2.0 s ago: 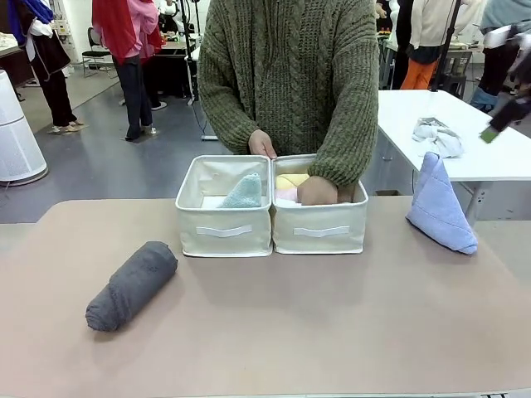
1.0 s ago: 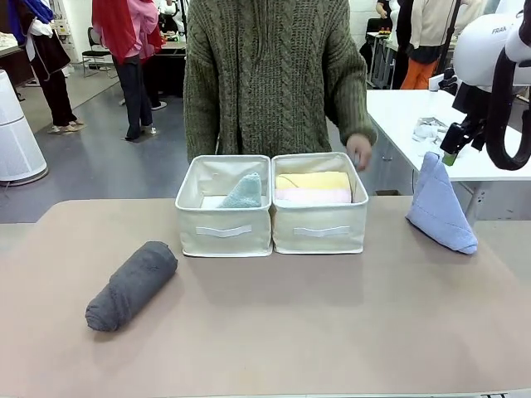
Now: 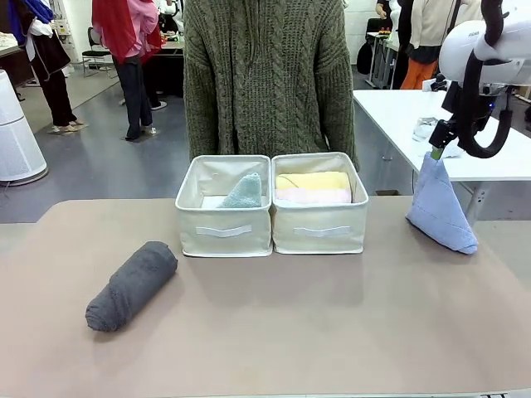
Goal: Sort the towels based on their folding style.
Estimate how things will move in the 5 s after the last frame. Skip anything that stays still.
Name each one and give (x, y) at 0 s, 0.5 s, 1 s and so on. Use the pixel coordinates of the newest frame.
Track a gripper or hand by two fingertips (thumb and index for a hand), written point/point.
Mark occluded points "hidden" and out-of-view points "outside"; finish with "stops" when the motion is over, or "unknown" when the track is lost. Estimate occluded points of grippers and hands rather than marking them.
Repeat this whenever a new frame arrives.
dark gray rolled towel: (133, 285) (133, 285) (133, 285) (133, 285) (133, 285) (128, 283) (113, 252) (124, 174) (196, 120) (289, 120) (326, 149)
blue triangle-folded towel: (440, 209) (440, 209) (440, 209) (440, 209) (440, 209) (440, 209) (443, 207) (442, 195) (445, 180) (470, 180) hidden
hand on the left: outside outside (166, 148)/(159, 156) (137, 179)/(109, 201) (147, 246)/(104, 260) (149, 279)/(102, 285) (135, 249)/(89, 248) (147, 173)/(111, 181) (208, 114)/(194, 143) (286, 107)/(290, 129) (331, 136)/(335, 155)
hand on the right: outside outside outside outside outside (358, 176)/(361, 183) (360, 177)/(362, 185) (362, 182)/(364, 190) (365, 187)/(367, 194) (370, 189)/(373, 195) (371, 157)/(373, 165)
robot's right gripper: (461, 149)/(435, 158) (464, 161)/(439, 165) (459, 161)/(435, 165) (454, 169)/(431, 173) (439, 175)/(427, 178) (438, 176)/(427, 178) (434, 176)/(430, 177) (436, 160)/(432, 161) (419, 141)/(415, 145) (424, 139)/(420, 144) outside

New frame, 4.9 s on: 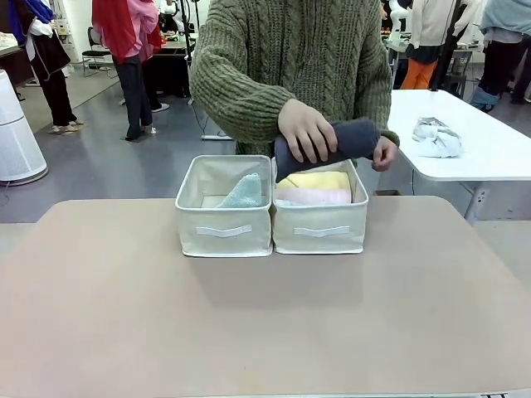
dark gray rolled towel: (326, 145) (324, 166) (320, 184) (318, 198) (318, 209) (318, 216) stops
blue triangle-folded towel: hidden hidden (523, 190) (506, 187) (508, 185) (486, 199) (470, 211) (469, 213) (469, 212) (453, 205) (372, 170)
hand on the left: (329, 132)/(335, 151) (336, 153)/(334, 173) (339, 172)/(334, 196) (336, 186)/(334, 206) (328, 195)/(332, 211) (326, 202)/(323, 220) (323, 198)/(320, 216) (306, 175)/(306, 192) (282, 142)/(281, 159) (262, 115)/(261, 133) outside
hand on the right: (377, 161)/(376, 168) (348, 145)/(357, 158) (324, 152)/(334, 173) (324, 178)/(334, 193) (322, 189)/(334, 200) (318, 191)/(327, 205) (317, 191)/(327, 205) (330, 189)/(337, 201) (349, 185)/(355, 194) (365, 182)/(369, 188) outside
robot's right gripper: outside outside outside (510, 149)/(505, 153) (516, 148)/(511, 152) (477, 145)/(474, 150) (456, 165)/(454, 170) (457, 163)/(455, 168) (457, 163)/(455, 168) (450, 158)/(449, 164) (311, 98)/(309, 104)

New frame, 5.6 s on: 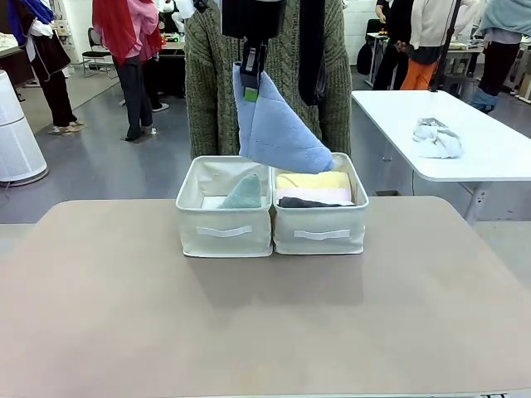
blue triangle-folded towel: (275, 129) (270, 124) (264, 120) (250, 121) (233, 130) (223, 143) (222, 144) (220, 146) (219, 149) (223, 159) (223, 173)
robot's right gripper: (251, 92)/(250, 98) (245, 92)/(243, 97) (249, 80)/(248, 85) (226, 90)/(226, 95) (219, 100)/(219, 105) (206, 116)/(205, 120) (205, 115)/(205, 119) (204, 116)/(204, 120) (205, 119)/(204, 123) (208, 131)/(208, 135) (209, 145)/(208, 149)

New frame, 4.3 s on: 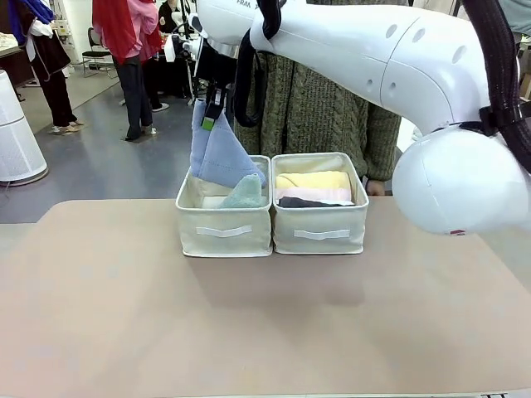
blue triangle-folded towel: (222, 152) (224, 169) (222, 179) (221, 189) (221, 194) (221, 198) (221, 199) (219, 199) stops
robot's right gripper: (206, 123)/(206, 127) (210, 141)/(209, 145) (208, 153)/(207, 156) (207, 164)/(207, 167) (207, 170)/(207, 173) (207, 175)/(207, 178) (207, 167)/(207, 183) (207, 170)/(207, 183) (207, 165)/(208, 183) (207, 165)/(208, 183) (218, 146)/(215, 162)

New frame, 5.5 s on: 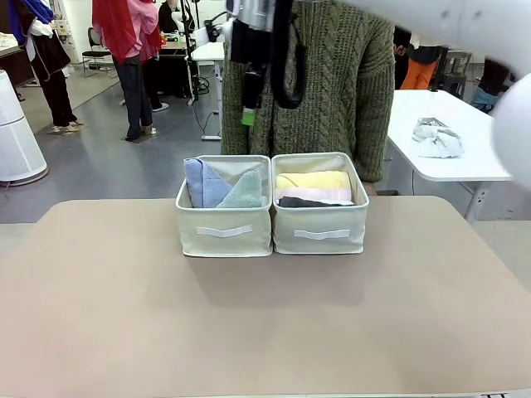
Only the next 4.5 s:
robot's right gripper: (255, 108)/(247, 124) (335, 124)/(323, 143) (379, 124)/(371, 146) (379, 121)/(370, 143) (400, 108)/(402, 127) (518, 41)/outside outside (529, 75)/outside (519, 84)/outside (520, 84)/outside

